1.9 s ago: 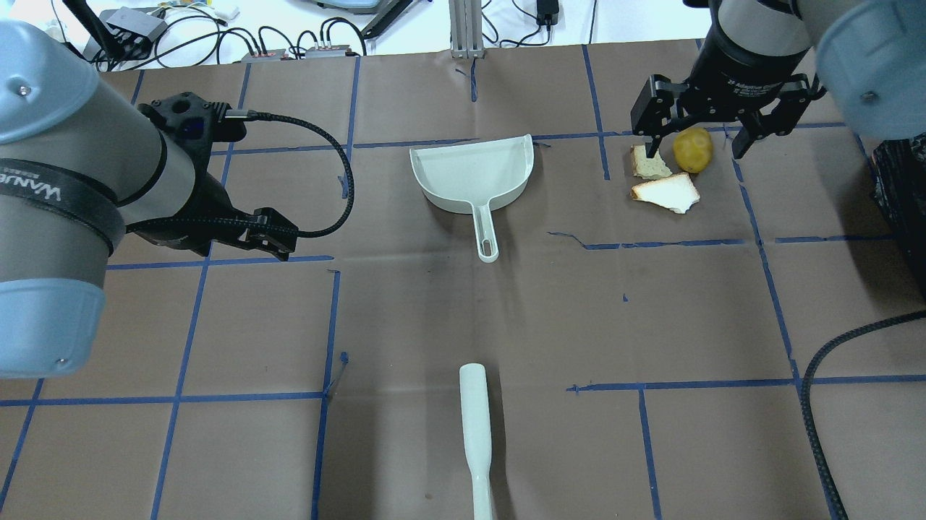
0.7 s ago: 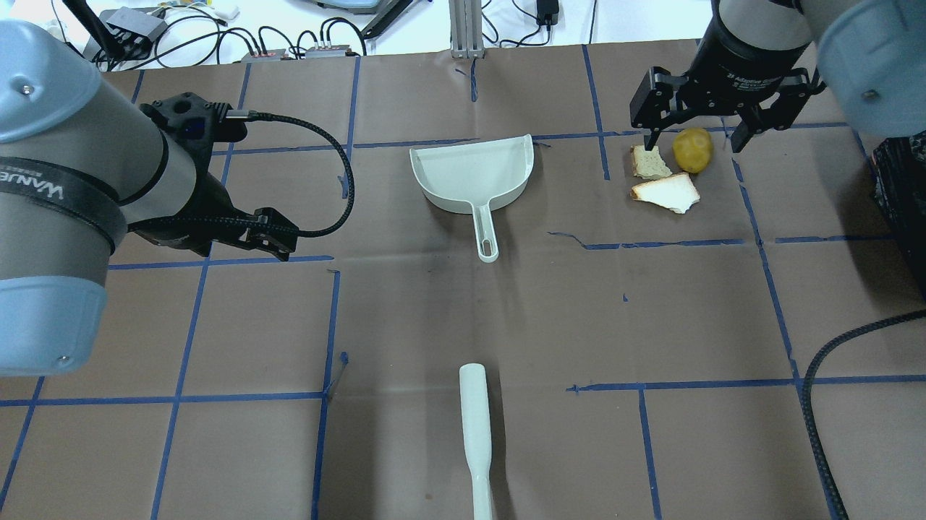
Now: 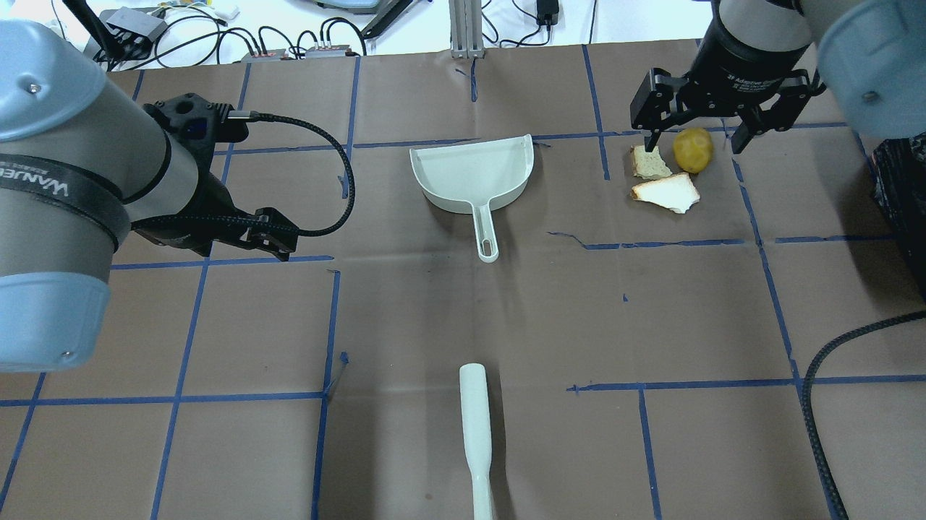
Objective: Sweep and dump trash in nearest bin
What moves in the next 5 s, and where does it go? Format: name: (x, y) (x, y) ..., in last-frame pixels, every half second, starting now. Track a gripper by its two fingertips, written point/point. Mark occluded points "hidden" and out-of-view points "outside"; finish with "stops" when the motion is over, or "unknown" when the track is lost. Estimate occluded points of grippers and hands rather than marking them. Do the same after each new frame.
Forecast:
robot's left gripper: (212, 248)/(284, 252) (219, 255)/(290, 258) (232, 271)/(302, 272) (283, 306)/(354, 304) (340, 356)/(414, 354) (368, 416)/(442, 410) (376, 446)/(448, 437) (391, 467)/(459, 455) (431, 459)/(497, 449) (449, 481)/(515, 478) (449, 495)/(514, 493)

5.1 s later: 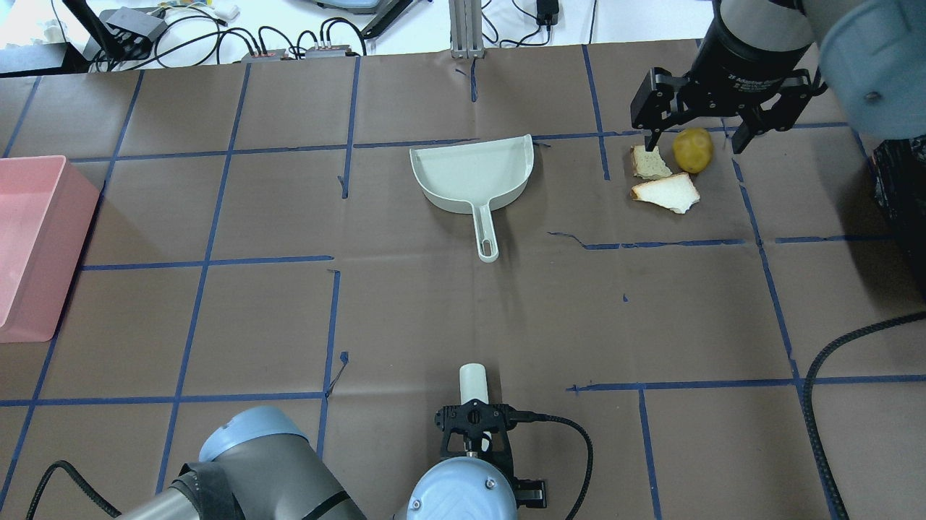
white hand brush: (477, 448) (477, 448) (477, 448) (477, 448) (476, 448) (478, 448) (476, 437) (455, 401) (434, 375) (385, 346) (316, 335)
robot's left gripper: (447, 499)/(512, 495) (445, 511)/(509, 505) (448, 519)/(510, 514) outside/(507, 517) outside/(497, 517) (473, 518)/(492, 516) (471, 508)/(490, 506) (457, 464)/(477, 460) (428, 421)/(449, 417) (363, 392)/(384, 389) (305, 388)/(326, 385)

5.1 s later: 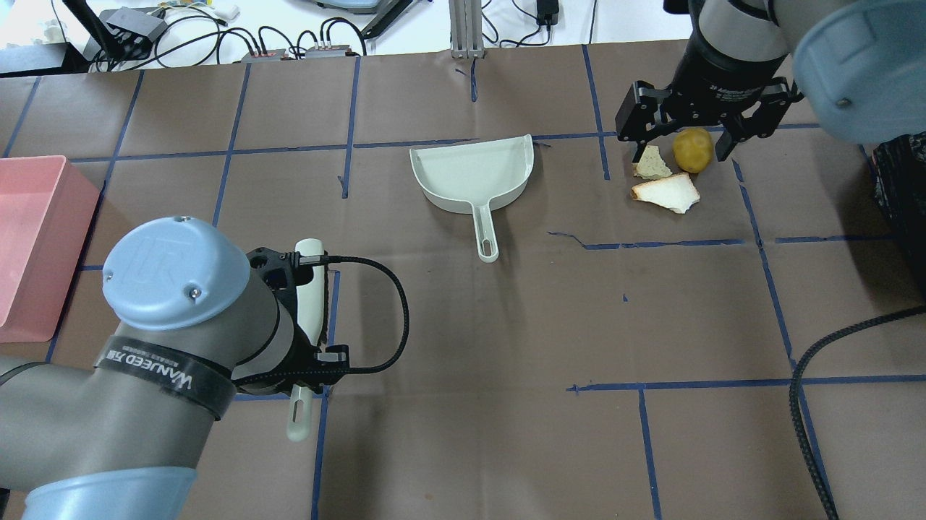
white hand brush: (305, 335) (293, 343) (290, 344) (289, 344) (283, 343) (276, 341) stops
pale green dustpan: (475, 182) (475, 182) (475, 182) (475, 182) (475, 182) (475, 182) (475, 182) (475, 182) (475, 182) (475, 179) (478, 155)
robot's left gripper: (298, 388)/(319, 385) (282, 394)/(303, 392) (278, 395)/(299, 393) (277, 396)/(298, 393) (273, 395)/(294, 392) (262, 392)/(282, 390) stops
robot's right gripper: (638, 156)/(717, 155) (609, 163)/(684, 159) (592, 156)/(664, 153) (526, 163)/(590, 156) (453, 196)/(512, 190) (463, 224)/(517, 220) (464, 226)/(515, 223) (462, 225)/(512, 221) (469, 220)/(503, 218) (477, 220)/(495, 218) (482, 192)/(500, 191)

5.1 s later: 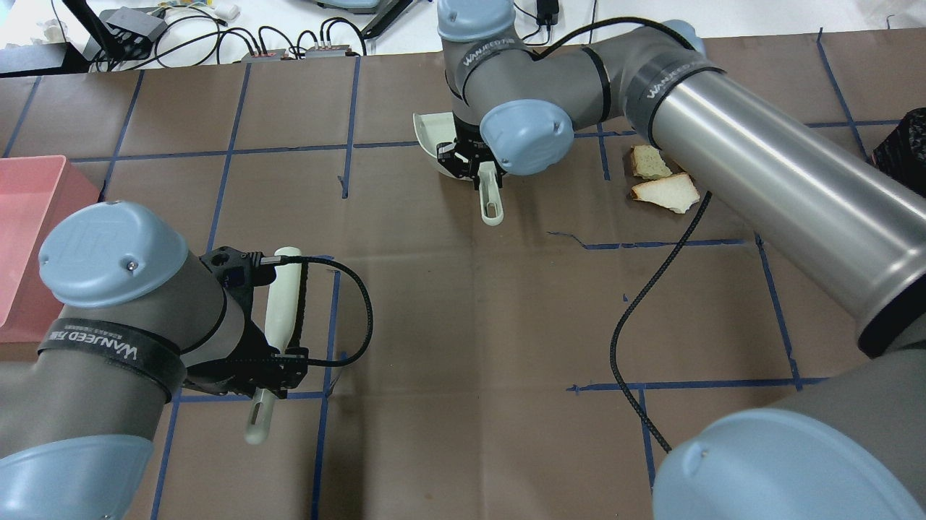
white hand brush: (275, 341) (275, 341) (276, 341) (276, 341) (277, 341) (281, 340) (295, 339) (317, 339) (385, 311) (466, 277) (554, 232)
pale green dustpan: (479, 150) (492, 138) (547, 126) (660, 128) (746, 135) (795, 144) (816, 162) (802, 176) (796, 176) stops
robot's left gripper: (261, 392)/(282, 390) (262, 392)/(283, 390) (262, 392)/(283, 390) (262, 391)/(283, 389) (263, 391)/(283, 389) (265, 390)/(286, 388) (281, 388)/(301, 386) (303, 387)/(322, 384) (349, 370)/(368, 370) (449, 322)/(468, 323) (554, 282)/(572, 283)
robot's right gripper: (482, 186)/(500, 184) (502, 165)/(522, 161) (590, 154)/(609, 147) (724, 158)/(740, 147) (857, 157)/(866, 142) (912, 139)/(914, 120) (917, 154)/(913, 136) (898, 162)/(893, 145) (885, 163)/(881, 146) (879, 164)/(874, 148) (879, 166)/(873, 150)

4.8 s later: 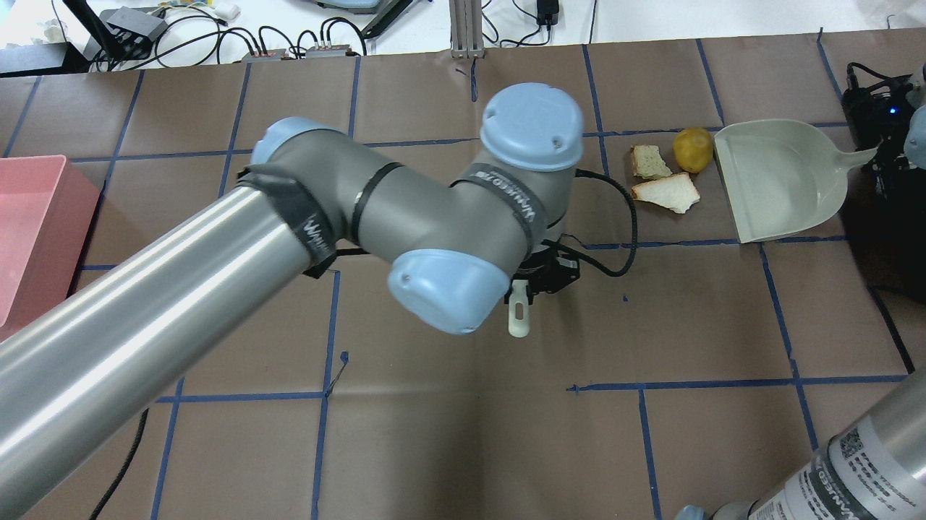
white hand brush: (524, 248) (605, 204) (605, 183) (617, 183) (631, 188) (629, 188) (631, 190) (640, 194) (702, 208) (746, 217) (764, 221)
pale green dustpan: (790, 178) (790, 179) (788, 180) (783, 180) (778, 179) (777, 176) (773, 177) (769, 178) stops
robot's left gripper: (515, 295)/(534, 296) (587, 253)/(605, 254) (588, 224)/(604, 224) (624, 238)/(639, 239) (631, 235)/(646, 235) (622, 240)/(637, 241) (623, 242)/(638, 242) (653, 243)/(668, 243) (706, 256)/(723, 255) (749, 263)/(767, 261) (767, 266)/(786, 264)
robot's right gripper: (878, 166)/(873, 150) (879, 166)/(873, 150) (873, 165)/(866, 149) (866, 163)/(859, 147) (865, 161)/(858, 146) (868, 159)/(862, 144) (863, 157)/(856, 142) (855, 155)/(848, 140) stops

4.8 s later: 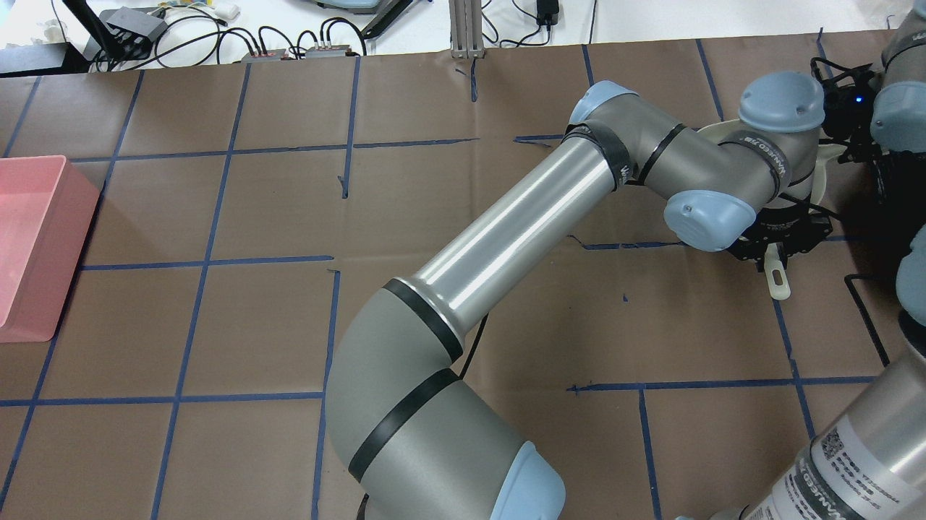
white hand brush: (757, 220) (775, 223) (790, 226) (748, 207) (676, 174) (582, 196) (505, 313) (484, 383) (476, 421) (476, 429) (477, 432)
pale green dustpan: (762, 179) hidden hidden hidden (757, 179) (751, 180) (747, 178) (748, 172) (754, 163) (773, 149) (812, 146)
yellow potato: hidden hidden hidden hidden (757, 162) (752, 162) (747, 160) (748, 154) (753, 147) (770, 132) (808, 127)
small bread chunk: hidden hidden hidden hidden hidden (714, 158) (711, 156) (710, 149) (715, 141) (731, 126) (765, 121)
triangular bread slice: hidden hidden hidden hidden (734, 205) (726, 203) (719, 201) (720, 196) (726, 188) (742, 176) (776, 174)
robot's left gripper: (758, 266)/(777, 264) (786, 268)/(806, 266) (793, 281)/(814, 278) (751, 269)/(771, 266) (671, 234)/(691, 232) (569, 262)/(590, 259) (497, 379)/(518, 376) (471, 443)/(491, 441) (470, 464)/(488, 463) (468, 475)/(486, 474) (469, 476)/(487, 475)
robot's right gripper: (854, 157)/(847, 142) (848, 163)/(842, 148) (846, 165)/(840, 150) (846, 165)/(840, 150) (844, 167)/(838, 152) (837, 166)/(830, 151) (832, 165)/(826, 150) (829, 163)/(823, 148) (845, 152)/(838, 137) (867, 138)/(860, 122) (901, 132)/(893, 114)

